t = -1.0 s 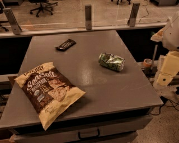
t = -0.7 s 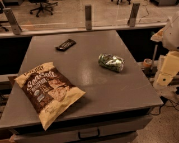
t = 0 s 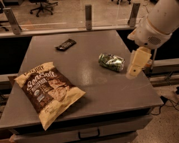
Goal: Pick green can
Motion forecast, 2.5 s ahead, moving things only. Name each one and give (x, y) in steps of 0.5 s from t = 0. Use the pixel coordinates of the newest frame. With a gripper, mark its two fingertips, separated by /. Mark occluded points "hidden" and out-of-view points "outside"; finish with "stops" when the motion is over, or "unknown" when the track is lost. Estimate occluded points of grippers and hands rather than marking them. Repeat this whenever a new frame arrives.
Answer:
green can: (111, 63) (111, 63) (111, 63) (110, 60) (108, 57) (107, 56)
robot gripper: (130, 77)/(131, 64) (113, 74)/(116, 61) (105, 73)/(110, 59) (105, 69)/(109, 57) (105, 66)/(108, 54) (105, 63)/(108, 53)

